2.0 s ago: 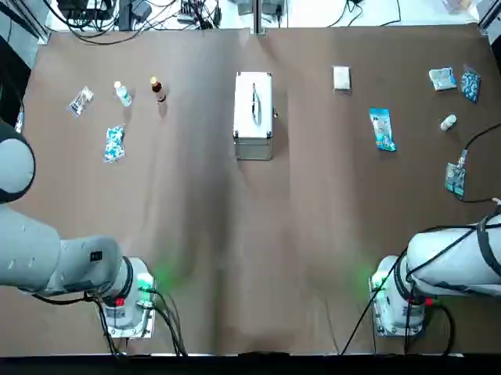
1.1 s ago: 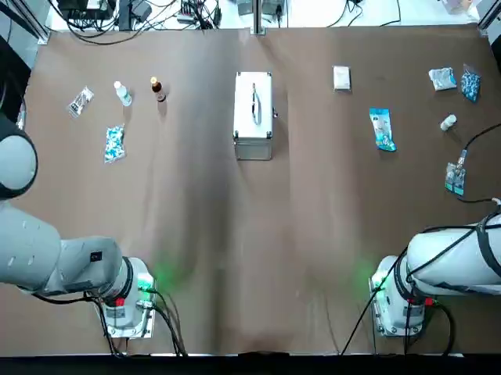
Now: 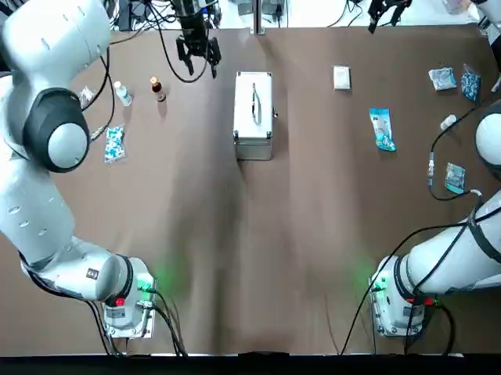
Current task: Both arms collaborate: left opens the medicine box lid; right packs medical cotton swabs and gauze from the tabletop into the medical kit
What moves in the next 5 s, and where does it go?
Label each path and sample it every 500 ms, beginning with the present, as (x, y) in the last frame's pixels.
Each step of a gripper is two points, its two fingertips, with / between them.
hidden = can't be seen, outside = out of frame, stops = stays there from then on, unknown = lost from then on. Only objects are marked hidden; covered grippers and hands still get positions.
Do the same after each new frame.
left gripper: (192, 74)/(214, 77) (219, 82)/(242, 78) (237, 90)/(259, 84) (243, 94)/(260, 89) (246, 96)/(258, 93) (250, 99)/(257, 97) stops
right gripper: (371, 32)/(393, 24) (349, 46)/(365, 36) (322, 62)/(326, 62) (308, 70)/(312, 80) (297, 80)/(301, 97) (289, 98)/(292, 113) (280, 107)/(283, 121) (276, 109)/(279, 122) (275, 112)/(277, 121) stops

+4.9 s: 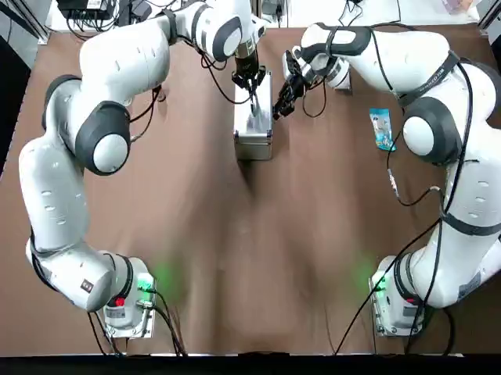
silver medicine box lid: (253, 105) (251, 103) (248, 98) (244, 94) (242, 93) (236, 91) (233, 91) (226, 92) stops
left gripper: (251, 98)/(254, 98) (249, 95)/(252, 94) (241, 89)/(245, 88) (236, 86)/(239, 86) (232, 86)/(235, 85) (225, 85)/(228, 84) (222, 84)/(225, 83) (208, 76)/(217, 75) (192, 65)/(207, 63) (175, 53)/(197, 51) (155, 37)/(179, 36)
right gripper: (275, 114)/(276, 119) (275, 114)/(276, 119) (275, 114)/(276, 119) (275, 114)/(276, 119) (275, 114)/(276, 119) (275, 114)/(276, 119) (275, 114)/(276, 119) (274, 114)/(276, 119) (274, 110)/(276, 120) (273, 105)/(276, 121) (275, 98)/(277, 117)

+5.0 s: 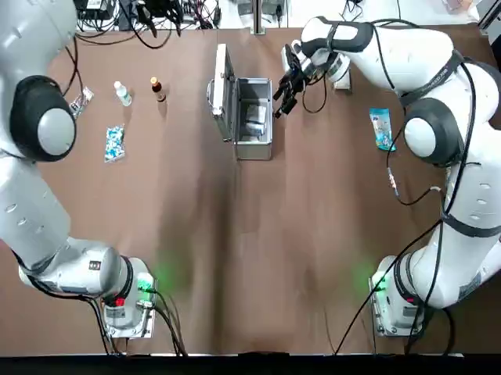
right gripper: (275, 98)/(277, 117) (310, 68)/(313, 85) (344, 42)/(347, 58) (369, 28)/(374, 42) (381, 25)/(393, 31) (392, 21)/(412, 20) (399, 20)/(423, 13) outside outside outside outside

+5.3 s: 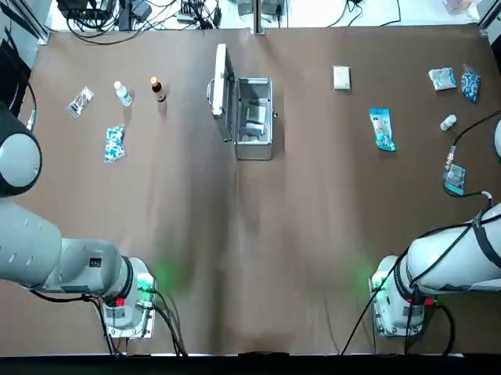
blue cotton swab packet: (382, 130) (382, 130) (382, 130) (382, 130) (382, 130) (382, 130) (382, 130) (381, 129) (373, 123) (358, 109) (326, 89)
right gripper: outside outside (421, 13)/(449, 11) (401, 58)/(426, 58) (383, 104)/(404, 105) (373, 128)/(392, 129) (374, 132)/(390, 134) (375, 133)/(386, 135) (370, 125)/(376, 126) (356, 110)/(360, 111) (323, 88)/(328, 89)

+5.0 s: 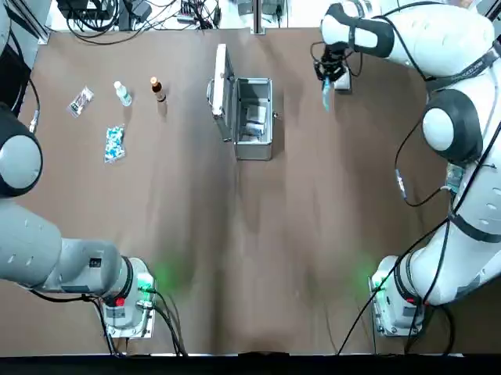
blue cotton swab packet: (326, 89) (290, 85) (265, 100) (251, 114) stops
right gripper: (323, 88)/(328, 89) (286, 83)/(291, 84) (263, 95)/(268, 96) (253, 103)/(263, 105) (257, 98)/(273, 103) (305, 60)/(321, 67) (329, 59)/(348, 64) (335, 72)/(355, 75) (335, 78)/(352, 80) (335, 77)/(349, 79) (336, 75)/(345, 77)

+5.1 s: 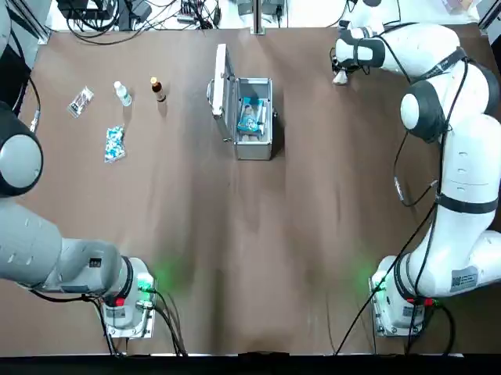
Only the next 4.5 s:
white gauze pack: (341, 74) (312, 62) (279, 70) (264, 83) (260, 106) stops
right gripper: (336, 75)/(344, 77) (308, 60)/(316, 62) (276, 67)/(284, 69) (258, 80)/(272, 84) (251, 86)/(273, 93) (272, 69)/(294, 76) (341, 22)/(364, 30) outside outside outside

